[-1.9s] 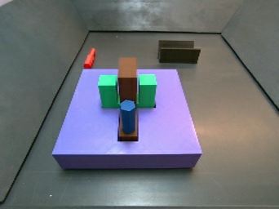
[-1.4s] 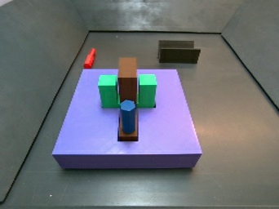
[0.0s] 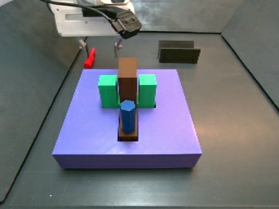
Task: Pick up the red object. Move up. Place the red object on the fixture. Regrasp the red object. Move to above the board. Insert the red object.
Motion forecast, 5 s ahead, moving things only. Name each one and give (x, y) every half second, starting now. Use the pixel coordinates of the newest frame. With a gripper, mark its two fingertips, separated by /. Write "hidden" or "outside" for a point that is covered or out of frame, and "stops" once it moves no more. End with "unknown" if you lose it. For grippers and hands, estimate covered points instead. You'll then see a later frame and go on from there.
red peg: (90, 59) (90, 59) (90, 59) (90, 59) (90, 59) (90, 59) (90, 60) (90, 60) (90, 60) (91, 58) (95, 51)
gripper: (116, 57)/(88, 57) (107, 58)/(79, 58) (104, 63)/(77, 64) (104, 64)/(77, 65) (103, 65)/(76, 66) (103, 65)/(76, 66) (96, 66)/(84, 66) (96, 67)/(84, 67) (95, 67)/(83, 67) (96, 67)/(83, 67) (95, 58)/(82, 58)

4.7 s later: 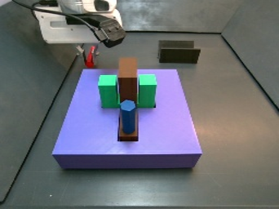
red peg: (91, 58) (98, 47) (105, 37) (112, 27) (126, 18) (140, 9) (152, 7) (161, 10) (169, 13) (177, 21) (184, 31)
gripper: (96, 64)/(83, 65) (93, 53)/(80, 53) (102, 46)/(89, 46) (119, 31)/(105, 30) (135, 15)/(120, 14) (147, 7)/(133, 6) (159, 4)/(144, 2) (170, 6)/(155, 5) (178, 7)/(163, 6) (186, 17)/(172, 17) (193, 29)/(179, 29)

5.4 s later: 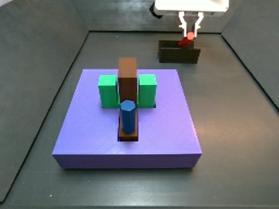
red peg: (187, 39) (184, 42) (183, 44) stops
gripper: (196, 37)/(183, 37) (192, 41)/(180, 41) (191, 43)/(179, 43) (204, 37)/(175, 38) (207, 27)/(177, 31) (215, 23)/(185, 28) (214, 23)/(183, 26) (208, 23)/(178, 25) (204, 20)/(173, 21) (204, 23)/(175, 24) (202, 31)/(174, 32)

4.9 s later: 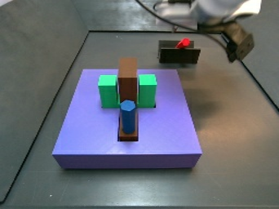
red peg: (183, 44) (183, 44) (183, 44) (183, 44) (183, 44) (183, 44) (183, 44) (184, 44) (186, 42) (195, 8) hidden
gripper: (202, 29)/(174, 30) (202, 38)/(175, 40) (201, 39)/(174, 40) (200, 41)/(173, 42) (197, 45)/(171, 46) (191, 45)/(174, 46) (188, 46)/(176, 46) (189, 46)/(177, 46) (192, 45)/(179, 46) (201, 7)/(187, 7) outside

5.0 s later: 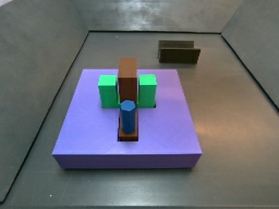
red peg: hidden hidden hidden hidden (142, 2) (137, 25) (133, 40) (130, 47) (128, 51) (126, 54) (129, 60)
gripper: outside outside outside outside outside (150, 23)/(130, 23) (141, 42)/(123, 43) (139, 47)/(121, 47) (138, 51)/(120, 52) (134, 53)/(116, 53) (139, 62)/(122, 61)

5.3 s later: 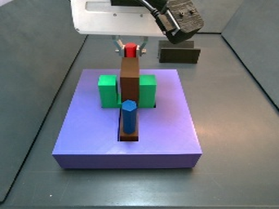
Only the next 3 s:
red peg: (130, 64) (131, 65) (132, 65) (131, 65) (131, 65) (131, 65) (129, 71)
gripper: (139, 65)/(123, 64) (140, 67)/(123, 66) (140, 67)/(123, 65) (140, 67)/(123, 65) (139, 67)/(123, 65) (139, 67)/(123, 65) (137, 73)/(121, 70)

